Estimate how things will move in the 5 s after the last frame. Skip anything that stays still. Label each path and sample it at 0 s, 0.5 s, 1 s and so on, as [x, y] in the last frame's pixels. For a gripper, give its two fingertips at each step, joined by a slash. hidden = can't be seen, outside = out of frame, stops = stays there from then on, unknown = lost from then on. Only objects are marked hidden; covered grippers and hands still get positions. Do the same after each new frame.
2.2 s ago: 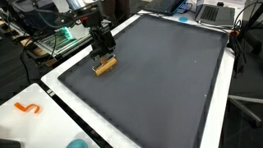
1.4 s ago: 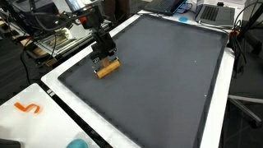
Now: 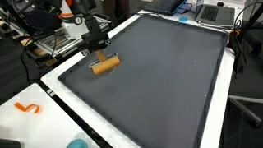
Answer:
wooden hand roller: [104, 62] [104, 45] [96, 33] [86, 34] [78, 43] [76, 52] [73, 57] [72, 59] [73, 60] [79, 58] [84, 55]
black two-finger gripper: [96, 52]/[101, 49] [94, 32]/[100, 30] [84, 19]/[90, 17] [69, 21]/[75, 18] [60, 33]/[65, 30] [60, 46]/[64, 43] [58, 54]/[61, 50] [56, 58]/[60, 54] [58, 58]/[61, 54] [66, 56]/[69, 52] [73, 52]/[77, 49]

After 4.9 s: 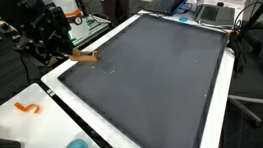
wooden hand roller: [83, 56] [87, 51] [92, 45] [98, 41] [103, 40] [106, 39] [107, 38] [108, 36] [110, 35] [113, 35] [118, 35]
black two-finger gripper: [71, 53]/[75, 50] [78, 47]/[82, 45] [85, 42]/[89, 40] [93, 34]/[98, 34] [98, 29]/[104, 29] [103, 26]/[109, 26] [105, 23]/[111, 23] [107, 20]/[113, 21] [109, 19]/[115, 20] [112, 19]/[118, 19] [117, 19]/[122, 19]

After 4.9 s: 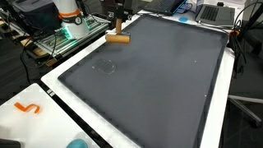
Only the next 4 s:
wooden hand roller: [118, 35] [121, 35] [121, 36] [120, 36] [119, 36] [117, 37] [112, 36] [104, 35] [97, 34]
black two-finger gripper: [116, 19]/[122, 19] [118, 19]/[124, 19] [119, 19]/[124, 19] [118, 18]/[123, 19] [116, 19]/[122, 19] [112, 20]/[118, 20] [106, 19]/[112, 19] [95, 17]/[102, 17] [85, 14]/[92, 14]

